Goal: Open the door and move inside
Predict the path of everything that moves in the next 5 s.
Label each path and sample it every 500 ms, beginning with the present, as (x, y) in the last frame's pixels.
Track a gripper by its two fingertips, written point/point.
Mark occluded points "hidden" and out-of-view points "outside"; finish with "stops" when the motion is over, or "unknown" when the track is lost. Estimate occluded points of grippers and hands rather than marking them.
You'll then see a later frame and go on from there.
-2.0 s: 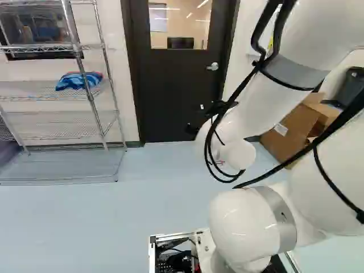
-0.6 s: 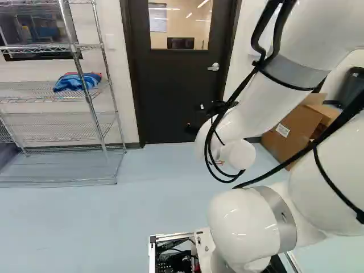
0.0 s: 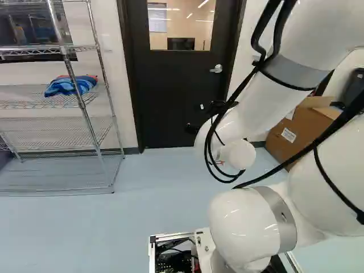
dark door with window: (180, 72) (179, 74) (177, 76) (172, 78) (168, 80) (165, 81) (159, 82) (151, 84) (142, 85) stops
robot's right gripper: (188, 124)/(213, 123) (188, 124)/(213, 123) (188, 124)/(213, 123) (188, 124)/(213, 123) (188, 124)/(213, 123) (188, 124)/(213, 123) (188, 124)/(213, 123) (188, 124)/(213, 123) (188, 123)/(213, 122) (188, 116)/(212, 115) (187, 107)/(211, 106)

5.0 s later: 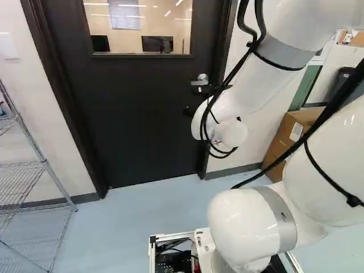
robot's right gripper: (187, 107)/(211, 106) (186, 99)/(209, 98) (184, 90)/(208, 90) (182, 81)/(205, 81) (180, 74)/(202, 74) (177, 73)/(198, 73) (176, 78)/(196, 77) (176, 83)/(195, 83) (176, 89)/(195, 88) (176, 94)/(194, 94) (176, 95)/(195, 95)

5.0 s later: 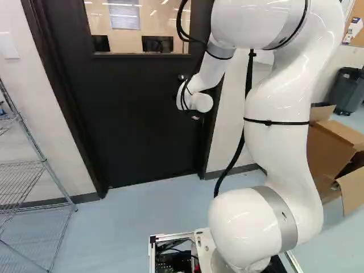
dark door with window: (142, 85) (142, 85) (141, 85) (140, 84) (138, 84) (136, 83) (135, 82) (135, 82) (135, 82) (134, 82) (132, 81)
robot's right gripper: (176, 95)/(195, 95) (177, 95)/(196, 95) (183, 92)/(201, 96) (188, 91)/(205, 98) (187, 89)/(202, 97) (185, 87)/(199, 95) (183, 88)/(198, 95) (174, 92)/(191, 96) (160, 96)/(177, 96) (154, 96)/(171, 95) (153, 96)/(169, 94)

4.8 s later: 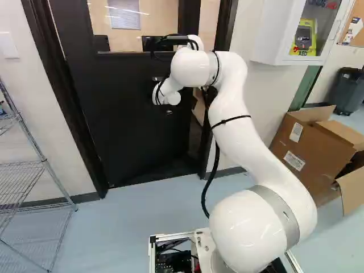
robot's right gripper: (152, 95)/(169, 94) (154, 97)/(171, 95) (156, 99)/(174, 98) (159, 102)/(177, 100) (163, 102)/(182, 101) (168, 102)/(187, 100) (173, 100)/(193, 99) (178, 100)/(199, 99) (183, 103)/(205, 101) (190, 105)/(213, 103) (190, 105)/(213, 103)

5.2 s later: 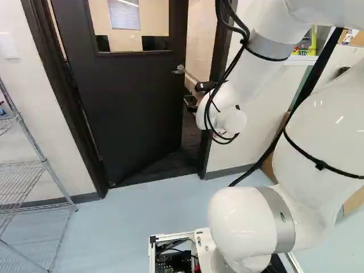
dark door with window: (128, 80) (129, 80) (136, 80) (144, 81) (150, 82) (152, 84) (154, 86) (156, 90) (159, 93) stops

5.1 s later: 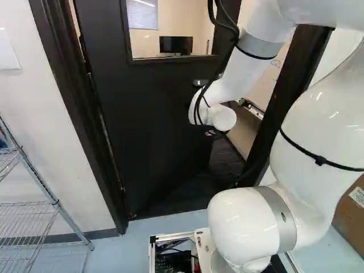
dark door with window: (159, 93) (159, 93) (159, 93) (158, 92) (154, 91) (148, 89) (142, 87) (134, 86) (125, 87) (115, 91) (109, 94)
robot's right gripper: (189, 102)/(211, 103) (187, 101)/(209, 104) (180, 100)/(201, 103) (172, 99)/(193, 102) (165, 98)/(186, 101) (158, 97)/(179, 100) (150, 96)/(170, 98) (142, 95)/(162, 97) (133, 94)/(153, 96) (122, 97)/(143, 96) (121, 97)/(142, 96)

